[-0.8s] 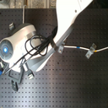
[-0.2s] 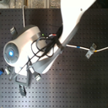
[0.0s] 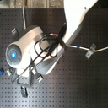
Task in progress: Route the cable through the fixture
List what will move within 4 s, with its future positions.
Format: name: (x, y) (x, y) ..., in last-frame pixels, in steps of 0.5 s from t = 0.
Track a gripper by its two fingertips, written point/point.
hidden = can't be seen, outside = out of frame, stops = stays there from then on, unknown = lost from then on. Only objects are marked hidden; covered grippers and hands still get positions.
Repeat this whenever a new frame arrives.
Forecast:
white cable with colored bands: (56, 37) (56, 37) (55, 38) (54, 38) (53, 38) (53, 39) (53, 39) (54, 37) (54, 36)
robot's right gripper: (32, 55)/(32, 54) (32, 55)/(32, 54) (29, 53)/(30, 52) (28, 51)/(29, 50) (27, 48)/(28, 47) (27, 47)/(27, 47) (27, 47)/(28, 46) (28, 45)/(29, 44) (28, 43)/(29, 43)

